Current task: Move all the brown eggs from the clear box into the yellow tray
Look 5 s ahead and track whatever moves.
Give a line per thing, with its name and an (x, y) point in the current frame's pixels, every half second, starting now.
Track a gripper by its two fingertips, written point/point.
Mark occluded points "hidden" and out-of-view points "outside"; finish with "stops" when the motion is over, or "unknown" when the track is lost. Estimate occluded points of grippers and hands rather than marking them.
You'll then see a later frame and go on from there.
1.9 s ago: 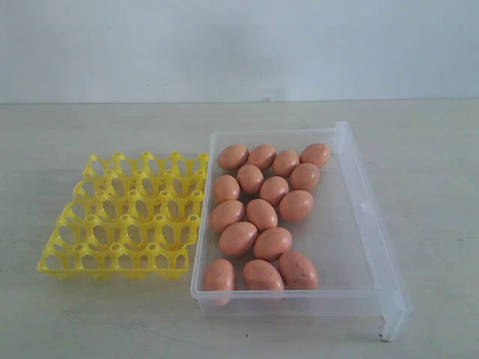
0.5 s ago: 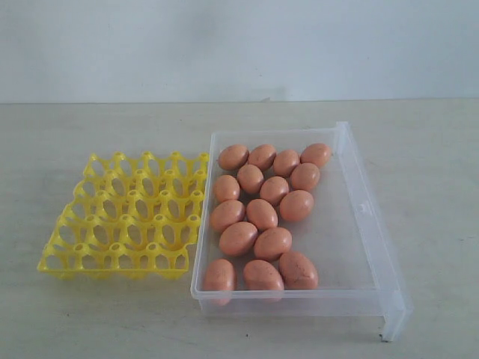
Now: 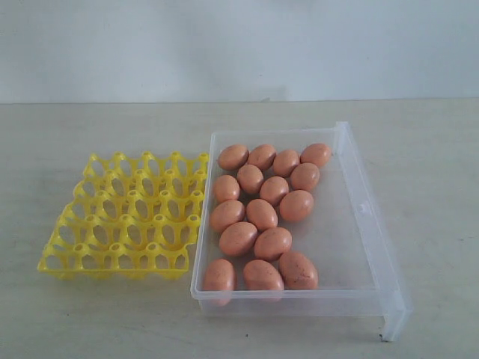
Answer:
brown egg: (296, 205) (296, 205) (296, 205) (296, 205) (296, 205) (296, 209) (296, 227) (296, 227) (298, 228) (299, 229) (266, 202)
robot's right gripper: outside outside outside (361, 101)/(361, 101) (349, 144)/(354, 121) (304, 182)/(292, 155) (295, 171)/(284, 142) (289, 193)/(294, 169) (286, 217)/(305, 201) (286, 234)/(306, 220) (286, 230)/(306, 216)

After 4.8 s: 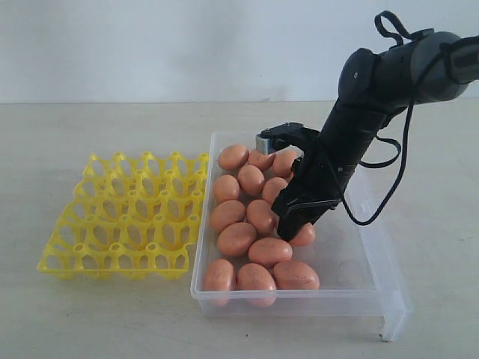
brown egg: (298, 230) (219, 161) (139, 91) (115, 101) (103, 131) (95, 154) (96, 152) (99, 159) stops
robot's right gripper: (285, 237)/(305, 223) (268, 154)/(291, 138) (103, 96)/(137, 77) (64, 110)/(99, 101) (75, 146)/(106, 139) (81, 160)/(112, 152) (84, 157)/(114, 149) (81, 160)/(118, 147) (52, 93)/(95, 79) (129, 137)/(130, 136) (207, 140)/(208, 139)

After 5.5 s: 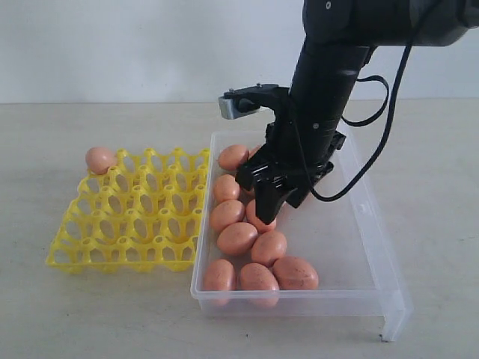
brown egg: (296, 274) (296, 274) (297, 274) (299, 272) (299, 270) (295, 249) (251, 174) (163, 115) (127, 136) (130, 144) (133, 153)
brown egg: (269, 248) (269, 248) (269, 248) (269, 249) (268, 250) (264, 246) stops
brown egg: (259, 283) (259, 283) (260, 283) (261, 283) (260, 284) (263, 281) (268, 276) (269, 273) stops
brown egg: (237, 239) (237, 239) (237, 239) (237, 239) (237, 239) (232, 240) (225, 241) stops
robot's right gripper: (262, 214)/(287, 202) (288, 261)/(316, 237) (292, 283)/(317, 258) (284, 273)/(306, 247) (278, 280)/(310, 262) (277, 276)/(307, 262) (257, 193)/(290, 182) (118, 89)/(156, 79) (97, 134)/(128, 123) (114, 135)/(144, 126) (119, 150)/(148, 140)

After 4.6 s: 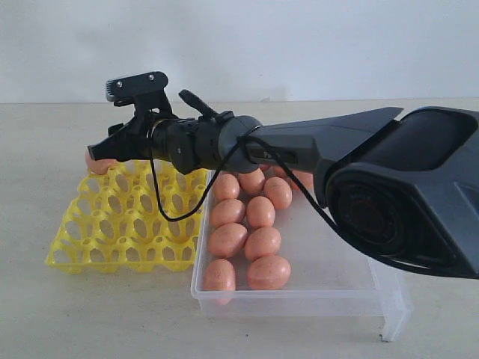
brown egg: (132, 145) (133, 155) stops
robot's right gripper: (114, 135)/(144, 127) (119, 149)/(148, 139) (117, 148)/(148, 137) (112, 136)/(144, 124) (125, 130)/(125, 130) (135, 76)/(135, 75) outside (267, 60)/(267, 60) (333, 155)/(333, 155) (293, 203)/(293, 203) (276, 225)/(271, 197)

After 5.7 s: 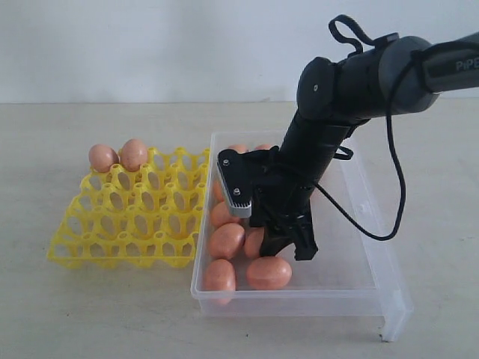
brown egg: (263, 244) (261, 241) (258, 236) hidden hidden (156, 138) hidden hidden (144, 108) hidden hidden
brown egg: (269, 272) (269, 274) (267, 271) (266, 273) (266, 274) (258, 276) (254, 276) stops
robot's right gripper: (266, 254)/(256, 224) (267, 263)/(257, 233) (260, 259)/(262, 233) (251, 220)/(267, 198) (221, 166)/(247, 152) (160, 145)/(187, 129) (133, 121)/(161, 116) (97, 115)/(126, 116) (133, 116)/(160, 107) (144, 129)/(161, 103) (100, 74)/(136, 68)

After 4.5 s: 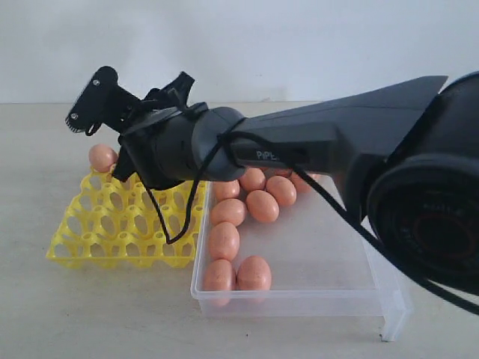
brown egg: hidden hidden (108, 74) (135, 92) (147, 106) (150, 119) (159, 136) (159, 142) (159, 140) (158, 139) hidden
robot's right gripper: (144, 129)/(161, 103) (100, 74)/(136, 68) (88, 79)/(118, 81) (122, 109)/(149, 107) (157, 118)/(184, 116) (139, 125)/(165, 119) (145, 137)/(170, 132) (145, 145)/(170, 139) (142, 139)/(167, 131) (144, 142)/(168, 133) (147, 149)/(172, 138)

